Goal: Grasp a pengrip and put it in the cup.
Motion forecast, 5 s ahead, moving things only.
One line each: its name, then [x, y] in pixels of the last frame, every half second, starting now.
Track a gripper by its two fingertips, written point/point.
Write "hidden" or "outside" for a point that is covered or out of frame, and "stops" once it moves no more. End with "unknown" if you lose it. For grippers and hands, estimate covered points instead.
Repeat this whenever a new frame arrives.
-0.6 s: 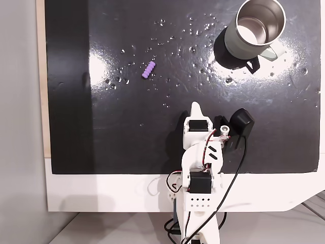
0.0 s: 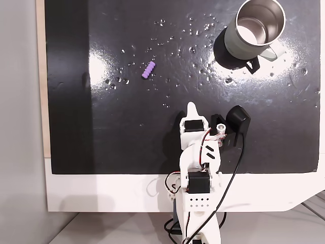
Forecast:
gripper: [194, 107]/[194, 107] [185, 84]/[185, 84] [170, 66]/[170, 63] [157, 71]/[152, 58] [152, 78]/[148, 70] [151, 78]/[151, 78] [148, 59]/[148, 59] [213, 48]/[213, 47] [261, 43]/[261, 43] [269, 27]/[269, 27] [268, 24]/[273, 1]

